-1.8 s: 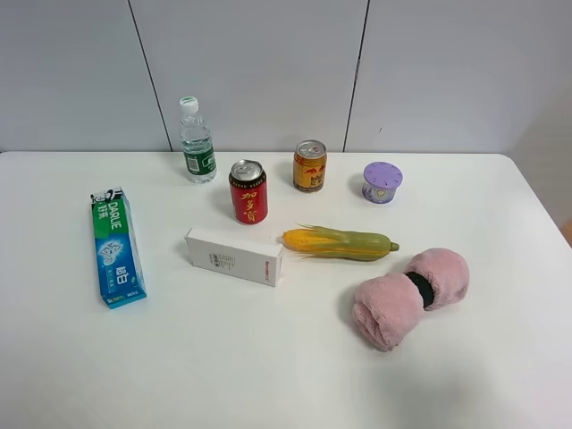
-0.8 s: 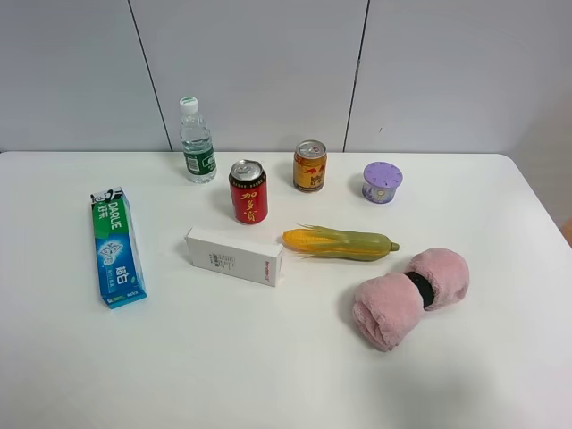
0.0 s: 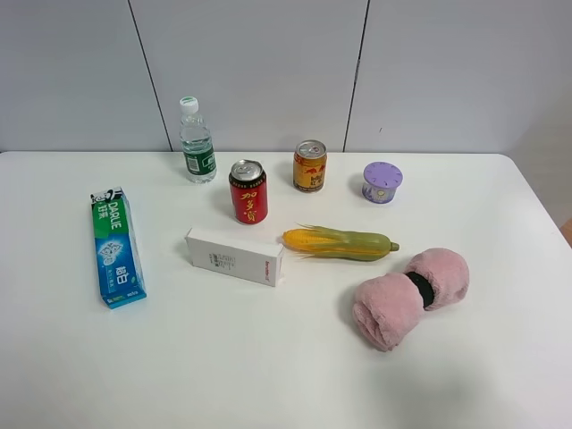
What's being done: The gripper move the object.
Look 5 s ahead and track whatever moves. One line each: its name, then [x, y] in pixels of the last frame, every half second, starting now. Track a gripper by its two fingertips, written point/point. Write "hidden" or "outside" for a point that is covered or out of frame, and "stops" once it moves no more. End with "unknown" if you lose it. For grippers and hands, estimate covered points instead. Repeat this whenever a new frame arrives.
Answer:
black robot gripper: outside outside [27, 100]/[100, 105] [60, 103]/[131, 108] [103, 113]/[167, 117] [130, 128]/[186, 129] [153, 139]/[202, 139] [167, 145]/[212, 146] [178, 148]/[219, 149] stops

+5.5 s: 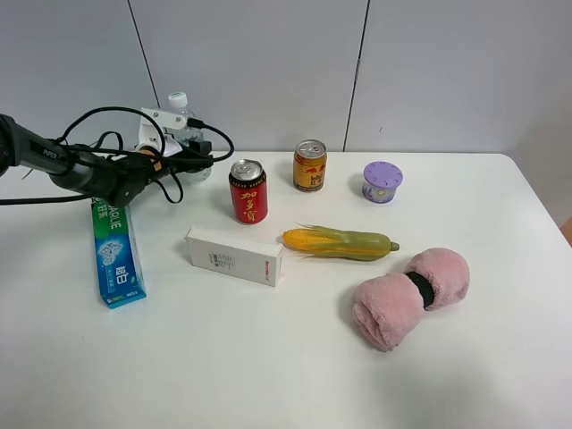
clear water bottle with green label: [189, 140] [166, 95] [152, 102] [176, 167] [185, 215] [175, 232] [173, 236] [174, 232] [184, 221] [208, 203] [292, 151]
black robot gripper: [175, 148]/[209, 147] [154, 106]/[192, 105] [142, 116]/[187, 114] [162, 183]/[212, 182] [166, 226]/[218, 228] [155, 245]/[207, 246] [157, 252]/[208, 250] [159, 248]/[210, 245] [169, 237]/[219, 234] [194, 218]/[242, 218] [277, 165]/[319, 171]

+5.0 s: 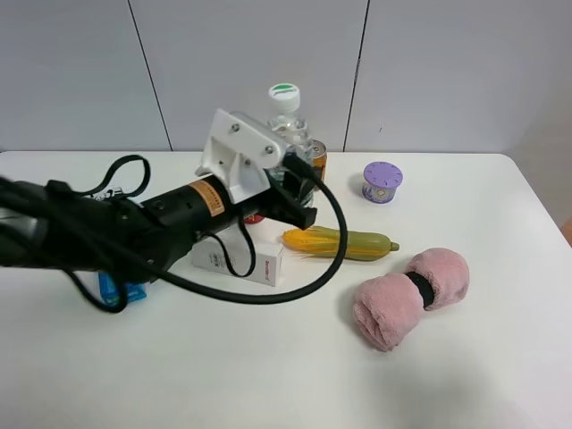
clear water bottle with green label: [290, 152] [313, 137] [324, 154] [328, 174] [333, 186] stops
black robot gripper: [274, 167]/[317, 173] [301, 147]/[339, 152] [311, 162]/[348, 167] [314, 180]/[350, 185] [316, 184]/[358, 191] [313, 177]/[362, 185] [311, 107]/[367, 116] outside outside outside outside

